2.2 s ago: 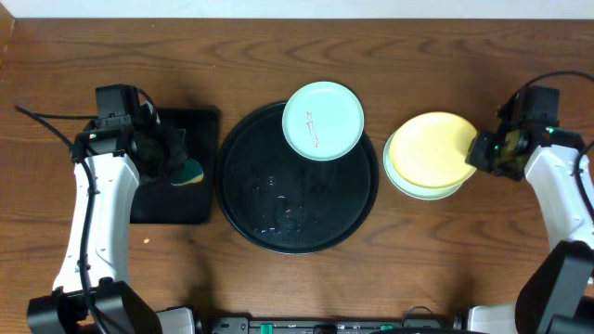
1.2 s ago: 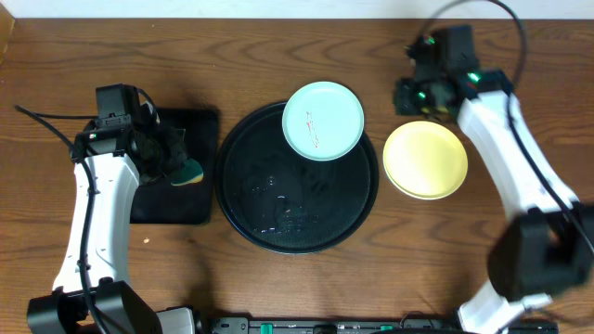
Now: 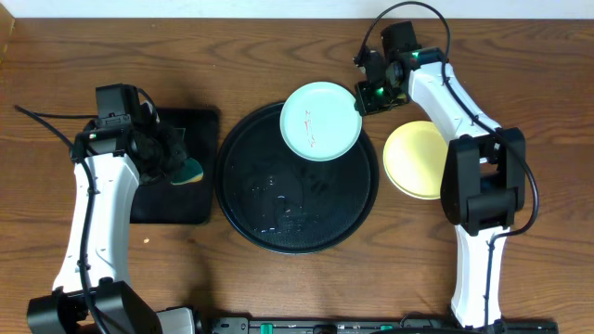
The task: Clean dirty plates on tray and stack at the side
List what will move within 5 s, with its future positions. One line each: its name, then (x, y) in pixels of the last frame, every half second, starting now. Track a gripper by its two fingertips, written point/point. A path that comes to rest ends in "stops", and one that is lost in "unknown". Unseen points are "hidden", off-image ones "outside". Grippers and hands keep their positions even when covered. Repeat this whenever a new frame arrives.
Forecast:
mint green plate: (320, 121) (308, 141) (297, 161) (294, 165) (294, 165) (294, 165) (294, 166) stops
green and yellow sponge: (182, 162) (192, 162) (201, 161) (243, 159) (277, 169) (293, 174) (300, 172) (307, 170) (278, 178) (273, 168) (274, 169)
robot's left gripper: (176, 157)/(178, 156) (176, 157)/(178, 156) (191, 156)/(193, 155) (249, 146)/(251, 145) (273, 169)/(275, 169) (292, 160)/(294, 160) (273, 167)/(275, 167) (306, 168)/(308, 168) (274, 176)/(276, 176) (296, 166)/(298, 166) (267, 169)/(270, 169)
robot's right gripper: (357, 107)/(357, 107) (342, 133)/(342, 133) (331, 156)/(331, 156) (330, 157)/(330, 157) stops

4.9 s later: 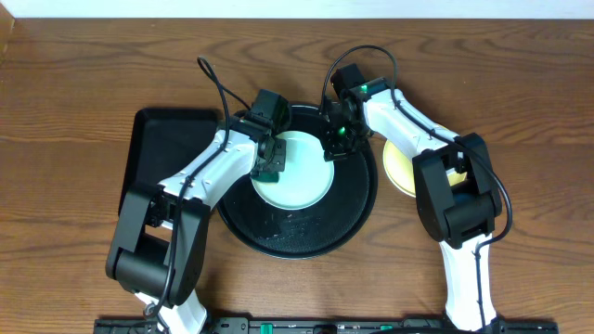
mint green plate: (292, 170) (292, 170) (292, 170) (292, 170) (292, 169) (292, 168) (295, 163) (304, 138) (295, 133) (305, 139) (326, 139)
green and yellow sponge: (269, 161) (280, 173) (280, 164) (272, 165) (221, 139) (170, 133) (166, 135) (164, 136) stops
robot's left gripper: (266, 160)/(268, 160) (293, 170)/(295, 170) (266, 165)/(268, 165) (291, 171)/(294, 171) (211, 120)/(213, 120) (161, 129)/(164, 128) (158, 130)/(160, 129) (157, 131)/(159, 129) (157, 132)/(159, 131) stops
robot's right gripper: (327, 159)/(327, 159) (327, 159)/(327, 159) (327, 159)/(327, 159) (327, 159)/(327, 159) (327, 159)/(327, 159) (327, 167)/(330, 167) (329, 162)/(329, 162) (341, 123)/(341, 123) (325, 120)/(325, 120) (325, 126)/(325, 126) (395, 112)/(395, 112)

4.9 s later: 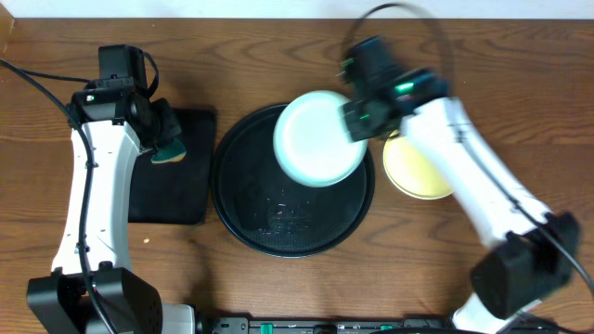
mint green plate: (320, 138) (361, 146) (402, 154) (426, 159) stops
green and yellow sponge: (165, 140) (166, 142) (166, 144) (166, 143) (177, 153) (179, 160) stops
robot's left gripper: (157, 135)/(160, 134) (157, 136)/(160, 135) (158, 139)/(161, 138) (158, 139)/(161, 138) (175, 155)/(177, 154) (165, 167)/(193, 163) (125, 119)/(165, 109) stops
robot's right gripper: (365, 121)/(365, 121) (474, 136)/(474, 136) (460, 160)/(466, 162) (456, 148)/(477, 154) (413, 130)/(444, 133) (412, 135)/(444, 137) (430, 111)/(483, 112) (437, 126)/(494, 129) (431, 99)/(488, 97) (435, 96)/(495, 83) (427, 155)/(485, 139)

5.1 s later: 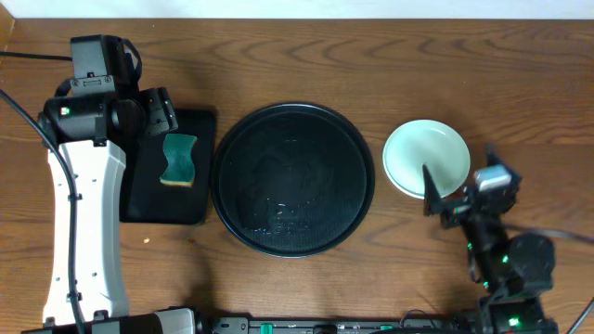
robot's left gripper: (124, 119)/(164, 108) (124, 119)/(164, 108) (124, 119)/(164, 108) (124, 119)/(164, 108) (124, 119)/(164, 108) (107, 100)/(153, 88) (131, 169)/(173, 159) (147, 193)/(187, 186) stops
robot's right gripper: (424, 167)/(480, 152) (417, 191)/(469, 177) (414, 198)/(465, 184) stops

